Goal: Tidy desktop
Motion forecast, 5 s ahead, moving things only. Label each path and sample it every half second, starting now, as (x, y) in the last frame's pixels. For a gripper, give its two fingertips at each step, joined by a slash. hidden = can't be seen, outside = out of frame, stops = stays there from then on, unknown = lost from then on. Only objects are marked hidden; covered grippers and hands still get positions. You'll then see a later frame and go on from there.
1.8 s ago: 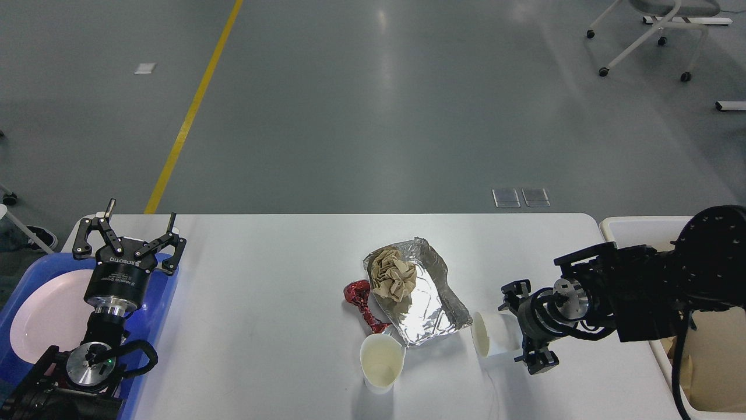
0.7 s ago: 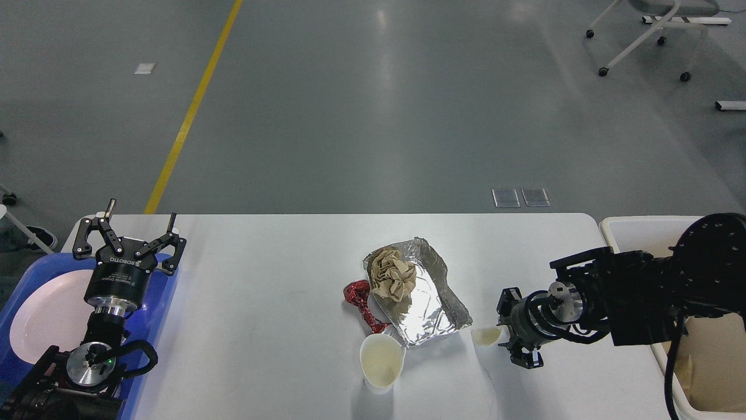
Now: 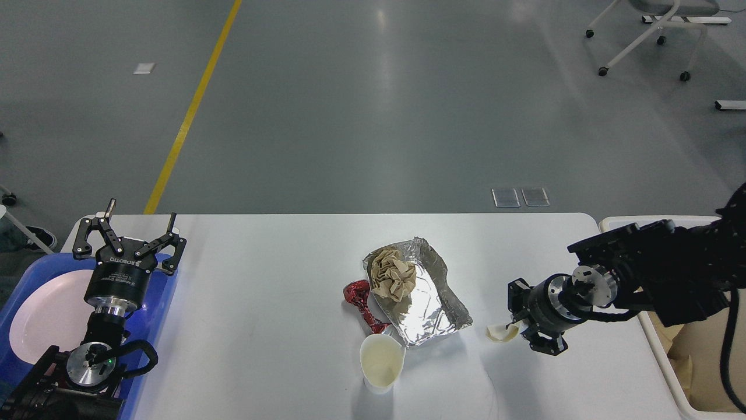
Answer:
white paper cup: (505, 329) (571, 316) (609, 292) (648, 267) (714, 286) (728, 313) (726, 329) (721, 334) (723, 330) hidden hidden
robot's right gripper: (515, 327)/(515, 327) (573, 301)/(573, 301) (571, 261)/(571, 261) (636, 244)/(636, 244) (720, 274)/(720, 274) (727, 314)/(727, 314) (719, 342)/(719, 342) (699, 332)/(736, 359) (695, 325)/(743, 360) (689, 304)/(740, 333) (672, 247)/(735, 257)

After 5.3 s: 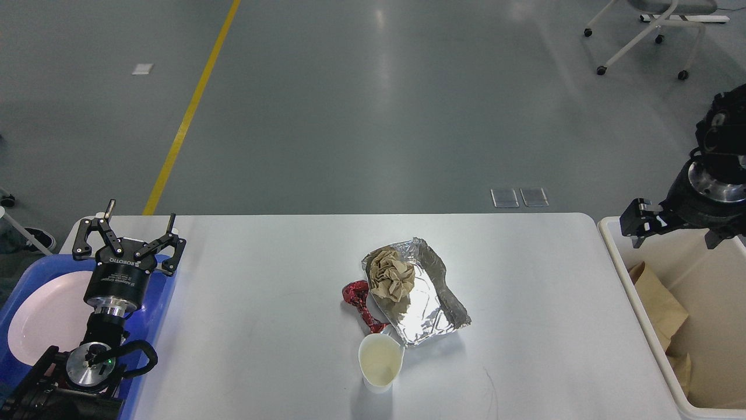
robot's right gripper: (633, 237)/(701, 237) (574, 229)/(652, 224) (543, 225)/(620, 220) (521, 233)/(596, 226) (466, 244)/(527, 248) (425, 244)/(475, 259) (421, 260)/(459, 289) (428, 281)/(452, 323) (430, 312)/(449, 349) (439, 335)/(439, 335) (443, 330)/(443, 330)

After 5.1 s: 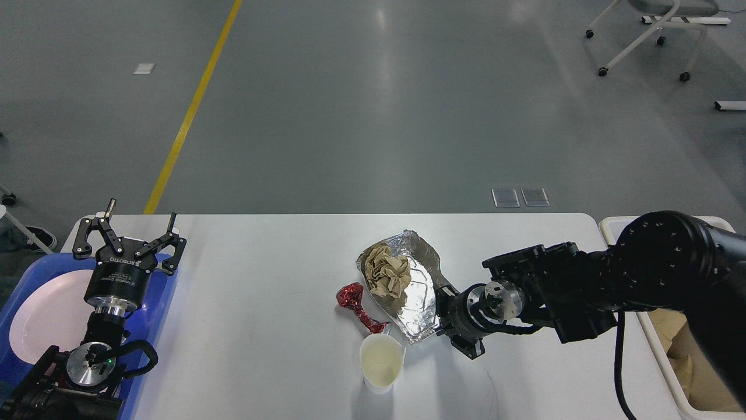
aluminium foil tray: (407, 286) (433, 274) (471, 283) (490, 298) (550, 281) (657, 262) (705, 288) (699, 332) (697, 337) (687, 362) (685, 363)
crumpled brown paper: (386, 272) (405, 271) (436, 298) (451, 325) (510, 300) (619, 268) (672, 283) (671, 320) (668, 325) hidden hidden
robot's right gripper: (444, 328)/(444, 328) (487, 307)/(487, 307) (540, 284)/(540, 284) (561, 279)/(561, 279) (616, 280)/(616, 280) outside outside outside (740, 389)/(740, 389) (734, 350)/outside (732, 336)/outside

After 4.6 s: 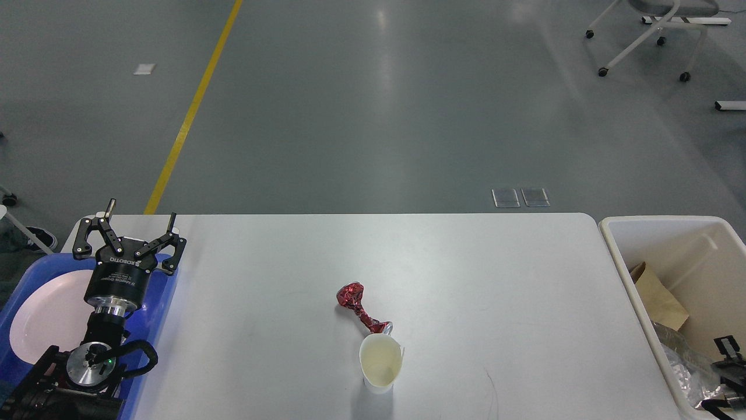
robot's right gripper: (734, 346)/outside (728, 336)/outside (680, 284)/(732, 311) (626, 231)/(687, 236) (564, 232)/(634, 233) (540, 265)/(614, 258) (530, 253)/(602, 247) (425, 271)/(484, 272) (369, 324)/(421, 322) (371, 348)/(421, 345) (386, 349)/(411, 348)

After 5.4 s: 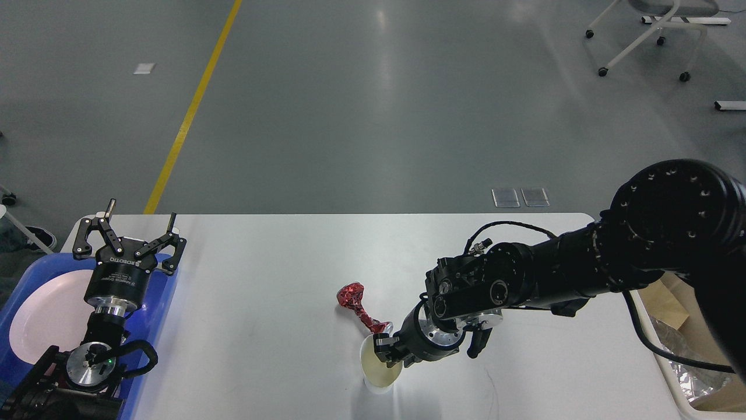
white paper cup: (381, 363) (380, 363) (420, 334) (494, 282) (588, 256) (696, 270) (705, 312) (691, 337) (694, 337) (693, 347) hidden
robot's right gripper: (398, 358)/(398, 358) (397, 359)/(397, 359) (437, 330)/(437, 330) (516, 274)/(516, 274) (616, 249)/(616, 249) (730, 272)/(730, 272) (729, 318)/(729, 318) (712, 346)/(712, 346) (700, 333)/(733, 359) (708, 319)/outside (699, 315)/outside

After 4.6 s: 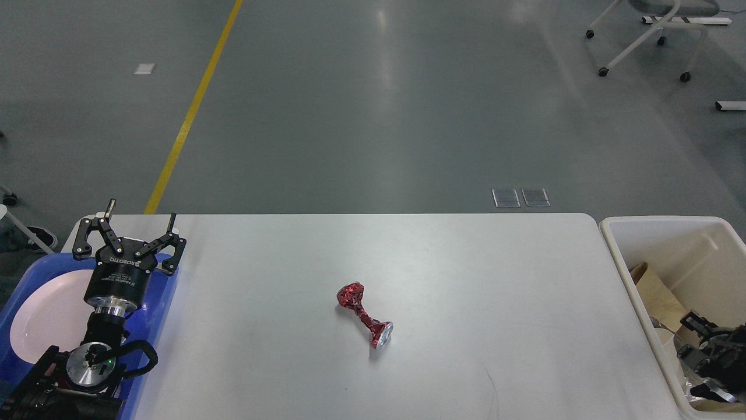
robot's right gripper: (708, 320)/outside (696, 308)/(744, 342) (627, 249)/(685, 260) (567, 226)/(634, 229) (522, 224)/(596, 221) (455, 240)/(516, 241) (375, 292)/(421, 273) (343, 320)/(386, 301) (362, 327)/(403, 311) (366, 335)/(398, 325) (381, 333)/(381, 333)

